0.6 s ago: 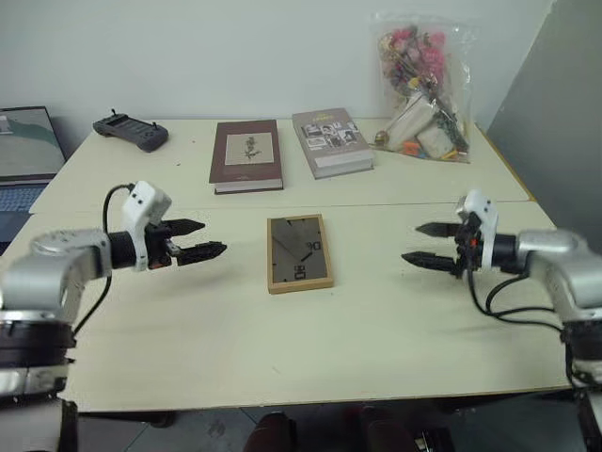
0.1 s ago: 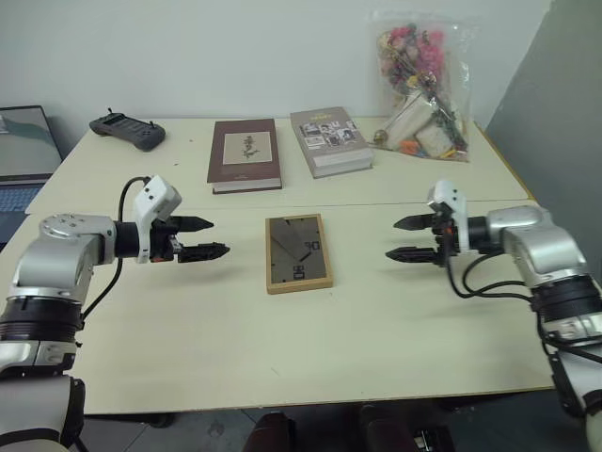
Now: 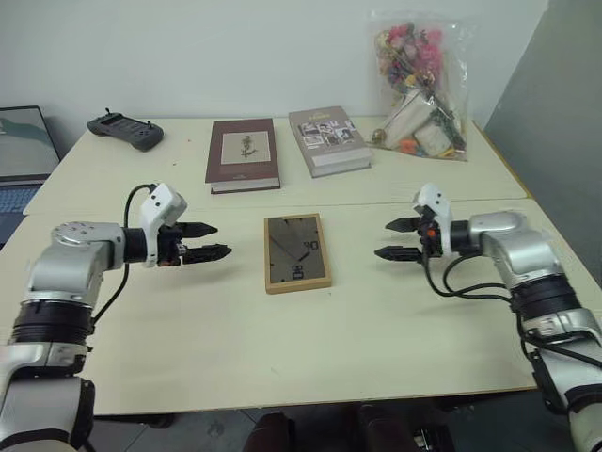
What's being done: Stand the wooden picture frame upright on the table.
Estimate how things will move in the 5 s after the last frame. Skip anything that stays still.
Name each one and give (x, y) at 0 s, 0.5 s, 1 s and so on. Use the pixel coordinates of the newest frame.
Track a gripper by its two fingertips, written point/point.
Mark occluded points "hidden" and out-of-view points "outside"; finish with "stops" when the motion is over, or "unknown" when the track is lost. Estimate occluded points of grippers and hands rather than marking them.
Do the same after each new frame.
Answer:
wooden picture frame: (297, 252) (301, 257) (309, 269) (323, 298) (323, 298) (318, 296) (303, 289) (311, 269) (324, 216) (324, 213) (320, 220)
left gripper: (218, 230)/(232, 250) (247, 244)/(255, 254) (274, 264)/(276, 266) (270, 292)/(273, 293) (251, 301)/(256, 297) (283, 327)/(290, 318) (299, 320)/(306, 313) (299, 299)/(304, 295) (315, 253)/(320, 251) (315, 251)/(320, 248) (310, 257)/(315, 254)
right gripper: (385, 226)/(373, 252) (357, 240)/(351, 253) (339, 259)/(339, 262) (361, 285)/(361, 287) (373, 286)/(373, 288) (352, 293)/(352, 296) (340, 289)/(340, 292) (359, 273)/(358, 276) (345, 179)/(333, 199) (337, 188)/(317, 219) (361, 189)/(353, 222)

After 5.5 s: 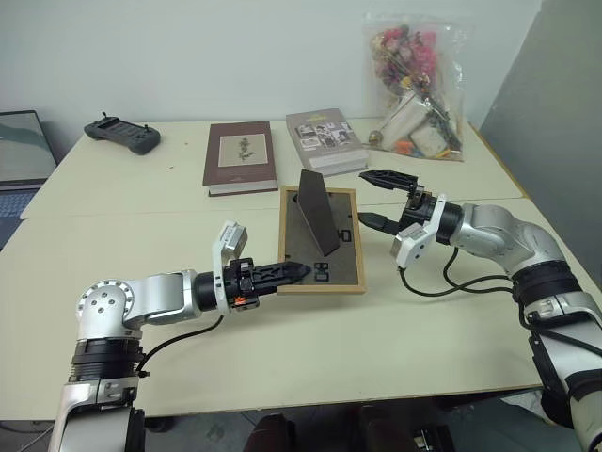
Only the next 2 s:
wooden picture frame: (321, 239) (331, 241) (338, 229) (337, 192) (318, 217)
left gripper: (306, 274)/(311, 269) (308, 276)/(315, 269) (297, 263)/(309, 260) (263, 235)/(294, 256) (267, 250)/(303, 268)
right gripper: (358, 175)/(357, 216) (340, 201)/(347, 226) (348, 210)/(347, 217) (345, 213)/(333, 220) (330, 234)/(315, 247)

